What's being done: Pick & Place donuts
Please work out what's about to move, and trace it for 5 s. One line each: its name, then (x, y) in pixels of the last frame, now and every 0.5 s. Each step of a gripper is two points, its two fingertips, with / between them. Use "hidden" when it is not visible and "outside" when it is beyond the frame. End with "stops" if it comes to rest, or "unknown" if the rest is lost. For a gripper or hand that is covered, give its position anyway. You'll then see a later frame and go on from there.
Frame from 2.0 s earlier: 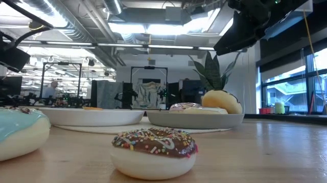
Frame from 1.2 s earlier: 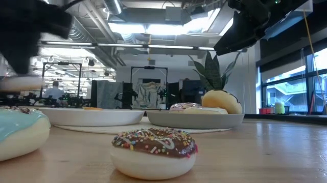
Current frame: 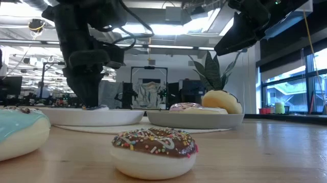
robot's left gripper: (95, 113)/(96, 113) (96, 113)/(97, 113) (96, 112)/(98, 113) (92, 112)/(94, 111) (93, 112)/(94, 111) (93, 112)/(94, 111) (95, 111)/(96, 111) (94, 111)/(96, 111) (94, 111)/(96, 111) (94, 111)/(96, 111) (97, 100)/(99, 99)
robot's right gripper: (214, 51)/(217, 55) (214, 51)/(217, 55) (214, 51)/(217, 55) (206, 45)/(209, 50) (162, 55)/(168, 61) (121, 74)/(128, 79) (95, 95)/(106, 97) (94, 98)/(104, 100) (97, 105)/(107, 106) (91, 95)/(102, 97) (98, 91)/(107, 93)

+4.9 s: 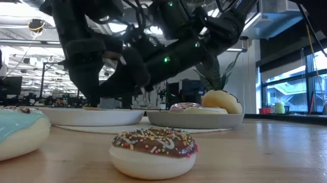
large blue-frosted donut: (11, 133) (11, 133) (11, 133) (11, 133) (11, 133) (14, 128) (21, 115) (29, 101) (117, 71) (165, 71) (173, 94)
robot's left gripper: (96, 104)/(98, 104) (93, 82)/(92, 77) (59, 65)/(48, 53) (68, 35)/(38, 3) (52, 34)/outside (42, 88)/(1, 71) (26, 141)/outside (33, 109)/(27, 108) (142, 53)/(141, 52) (169, 62)/(169, 61) (175, 98)/(175, 98)
robot's right gripper: (95, 95)/(105, 96) (156, 76)/(156, 79) (174, 59)/(174, 62) (177, 61)/(177, 64) (180, 64)/(180, 66) (180, 65)/(180, 66) (181, 65)/(180, 66) (180, 64)/(179, 66) (193, 32)/(192, 36) (215, 37)/(216, 42) (209, 40)/(211, 44)

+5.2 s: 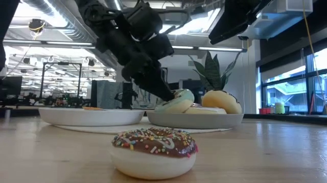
chocolate donut with sprinkles: (154, 154) (154, 154) (154, 154) (154, 154) (154, 154) (154, 154) (153, 153) (150, 151) (151, 154) (151, 154) (132, 125)
robot's left gripper: (174, 102)/(174, 102) (174, 102)/(174, 102) (174, 102)/(174, 103) (173, 79)/(173, 78) (169, 62)/(165, 52) (170, 37)/(156, 26) (188, 85)/(173, 77) (164, 134)/(144, 134) (166, 132)/(154, 128) (162, 147)/(154, 147) (158, 143)/(155, 143)
robot's right gripper: (209, 39)/(211, 44) (209, 39)/(211, 44) (209, 39)/(211, 44) (209, 39)/(211, 44) (209, 39)/(210, 43) (207, 38)/(209, 42) (210, 46)/(211, 50) (202, 39)/(204, 45) (204, 37)/(203, 44) stops

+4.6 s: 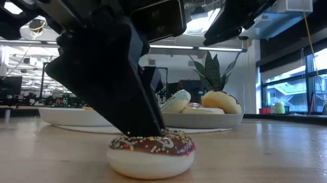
chocolate donut with sprinkles: (151, 154) (126, 115) (99, 93) (75, 102) (70, 111) (74, 114) (77, 112) (77, 112) (76, 114) stops
robot's left gripper: (161, 149)/(153, 149) (156, 130)/(155, 129) (104, 83)/(103, 82) (82, 96)/(81, 96) (74, 109)/(74, 109) (78, 109)/(78, 109) (80, 109)/(80, 109) (80, 109)/(80, 109) (76, 111)/(75, 110) (81, 104)/(80, 104) (127, 69)/(126, 68)
robot's right gripper: (205, 38)/(204, 45) (208, 37)/(205, 45) (211, 35)/(208, 44) (206, 39)/(206, 45) (202, 43)/(204, 48) (202, 44)/(204, 49) (202, 44)/(204, 49) (202, 44)/(204, 49) (202, 44)/(204, 49) (199, 37)/(201, 42) (267, 46)/(260, 61)

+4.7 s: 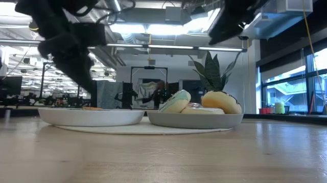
small pink-frosted donut: hidden hidden hidden hidden hidden hidden hidden (315, 90) (267, 71) (207, 47) (147, 24)
robot's left gripper: (93, 94)/(92, 94) (139, 55)/(138, 52) (147, 48)/(146, 45) (147, 47)/(146, 44) (150, 45)/(150, 42) (155, 37)/(155, 34) (154, 39)/(154, 36) (140, 30)/(139, 26) (135, 31)/(134, 26) (136, 32)/(135, 27) (146, 35)/(146, 31)
robot's right gripper: (206, 37)/(207, 44) outside/(317, 63) outside outside outside outside outside outside (198, 52)/(198, 52) (161, 29)/(162, 30) (150, 25)/(151, 26)

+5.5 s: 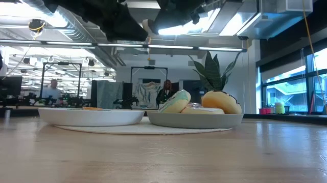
small pink-frosted donut: (150, 28) (150, 28) (149, 33) (148, 32) (143, 39) (135, 53) (127, 66) (123, 90) (117, 100) (116, 107) (116, 107)
robot's left gripper: (146, 39)/(147, 36) (144, 41)/(147, 36) (146, 37)/(149, 31) (147, 36)/(148, 33) (147, 35)/(147, 35) (143, 43)/(143, 43) (123, 65)/(123, 65) (120, 88)/(120, 88) (113, 99)/(113, 99) (112, 109)/(112, 109) (112, 109)/(113, 108)
robot's right gripper: (153, 29)/(154, 30) (153, 30)/(154, 30) (151, 32)/(153, 33) (151, 33)/(153, 33) (150, 32)/(152, 33) (182, 13)/(185, 16) (223, 6)/(226, 9) stops

